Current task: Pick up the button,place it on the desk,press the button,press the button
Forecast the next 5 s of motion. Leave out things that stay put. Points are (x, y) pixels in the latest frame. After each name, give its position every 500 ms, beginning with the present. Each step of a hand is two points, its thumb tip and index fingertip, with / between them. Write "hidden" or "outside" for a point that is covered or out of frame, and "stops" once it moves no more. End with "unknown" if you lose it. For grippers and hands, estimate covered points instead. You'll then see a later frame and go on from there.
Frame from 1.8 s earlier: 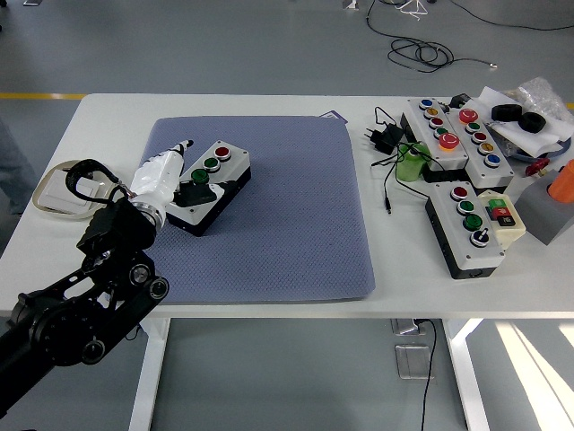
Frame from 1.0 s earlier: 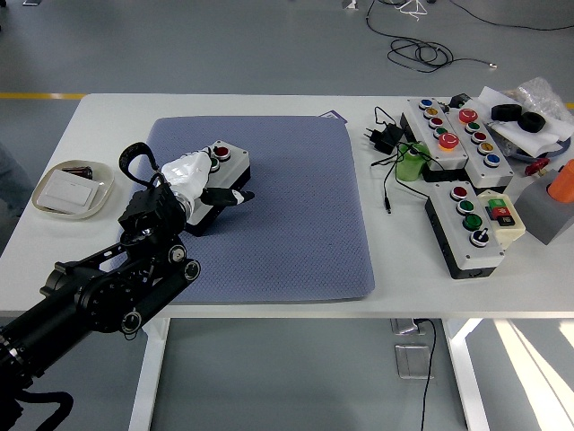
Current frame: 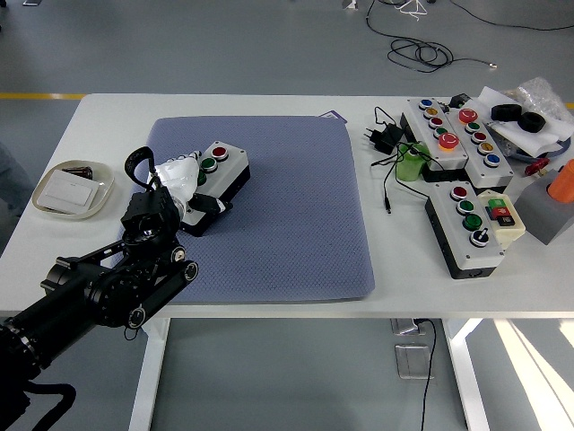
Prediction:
grey and black push-button box: (207, 189) (202, 185) (197, 186) (195, 175) (240, 181) (269, 195) (270, 210) (264, 211) (259, 212) (255, 215) (255, 215)
white and black robot hand: (231, 207)/(199, 154) (214, 206)/(195, 147) (211, 207)/(192, 150) (206, 194)/(188, 137) (242, 205)/(246, 144) (264, 221)/(286, 159) (262, 236)/(292, 178) (258, 236)/(286, 180) (254, 235)/(282, 181) (251, 236)/(277, 180) (260, 235)/(279, 168)

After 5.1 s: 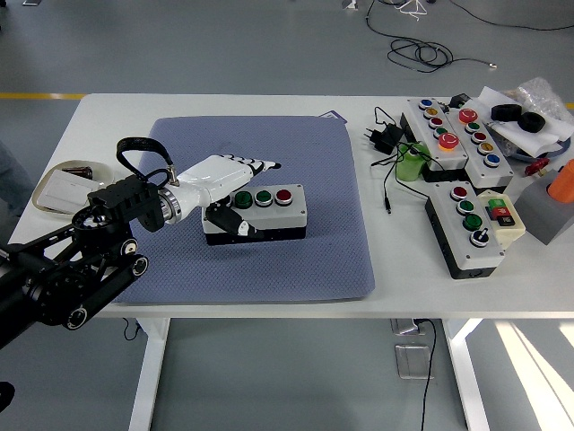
white and black robot hand: (263, 234)/(280, 165) (261, 199)/(274, 130) (249, 217)/(267, 177) (249, 221)/(269, 187) (247, 230)/(266, 194) (243, 236)/(264, 197) (262, 213)/(281, 182) (274, 216)/(290, 189) (268, 224)/(283, 196) (268, 214)/(283, 186) (279, 144)/(271, 107)

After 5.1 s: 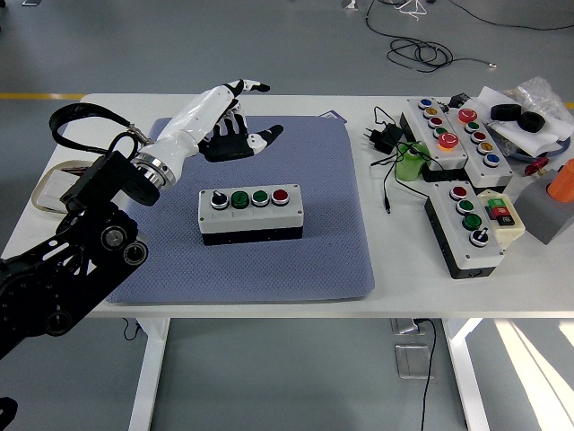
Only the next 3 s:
white and black robot hand: (282, 127)/(268, 88) (148, 41)/(139, 33) (91, 54)/(108, 64) (100, 60)/(124, 72) (115, 71)/(140, 83) (118, 73)/(143, 84) (123, 74)/(148, 85)

